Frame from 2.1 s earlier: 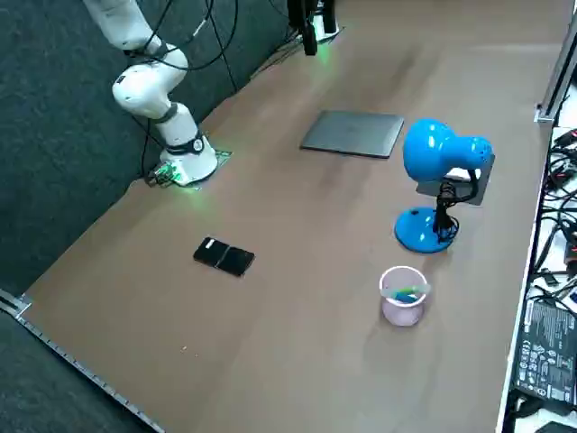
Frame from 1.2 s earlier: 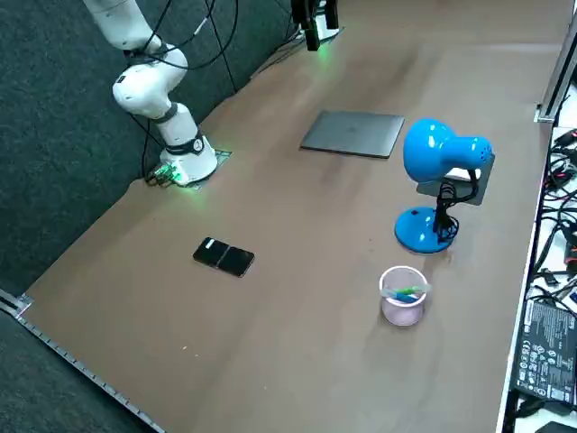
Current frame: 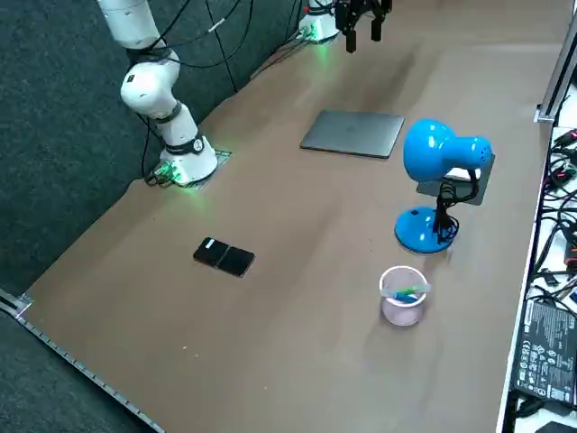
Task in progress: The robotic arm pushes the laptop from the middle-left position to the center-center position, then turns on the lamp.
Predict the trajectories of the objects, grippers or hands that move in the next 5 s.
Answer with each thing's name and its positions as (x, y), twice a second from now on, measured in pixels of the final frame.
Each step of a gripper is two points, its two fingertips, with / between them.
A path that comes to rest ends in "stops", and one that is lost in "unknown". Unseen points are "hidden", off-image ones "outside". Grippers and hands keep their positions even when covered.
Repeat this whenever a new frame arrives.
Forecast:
black two-finger gripper: (351, 51)/(376, 41) (352, 65)/(377, 59) (354, 79)/(377, 77) (355, 92)/(378, 93) (353, 97)/(376, 99) (352, 102)/(374, 105) (352, 106)/(374, 108) (352, 109)/(373, 112) (351, 112)/(373, 114) (350, 114)/(371, 116) (346, 118)/(368, 120)

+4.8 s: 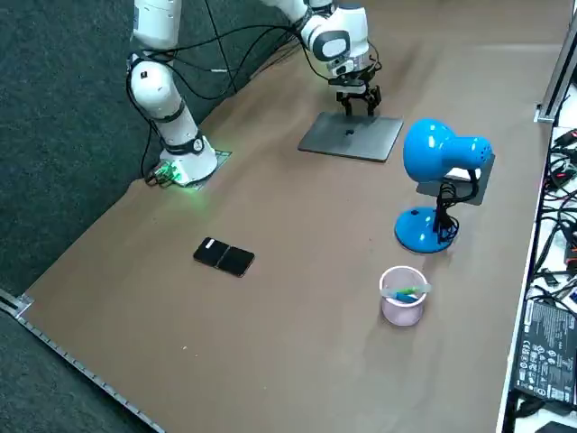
closed gray laptop: (352, 136) (347, 144) (343, 152) (339, 160) (334, 168) (329, 178) (326, 183) stops
black two-finger gripper: (349, 115)/(371, 116) (344, 122)/(366, 124) (339, 129)/(362, 131) (338, 135)/(360, 138) (333, 142)/(356, 145) (327, 150)/(351, 153) (323, 154)/(348, 158) (321, 155)/(346, 159) (337, 144)/(360, 145) (362, 126)/(383, 123) (387, 133)/(395, 128)

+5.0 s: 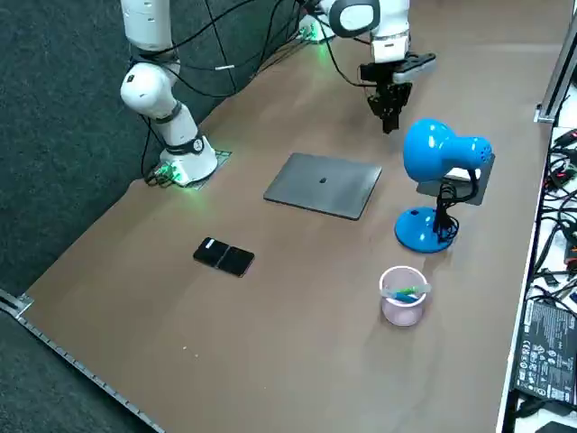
black two-finger gripper: (387, 133)/(395, 128) (396, 155)/(402, 147) (405, 178)/(410, 166) (412, 198)/(416, 182) (412, 205)/(416, 189) (412, 210)/(416, 193) (412, 214)/(416, 196) (413, 215)/(416, 197) (413, 211)/(416, 193) (412, 181)/(415, 165) (412, 152)/(414, 137)

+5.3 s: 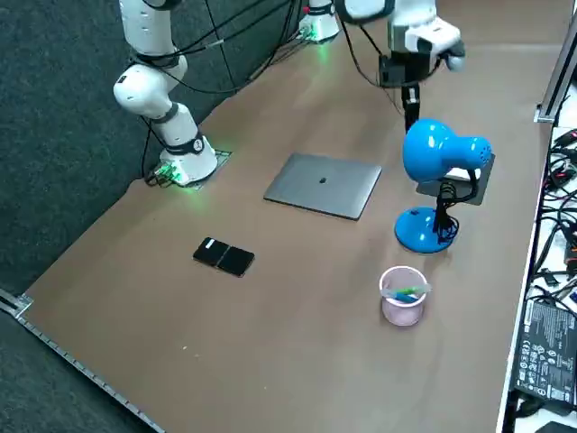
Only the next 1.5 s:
black two-finger gripper: (411, 133)/(413, 118) (388, 94)/(389, 78) (359, 76)/(367, 58) (331, 58)/(344, 37)

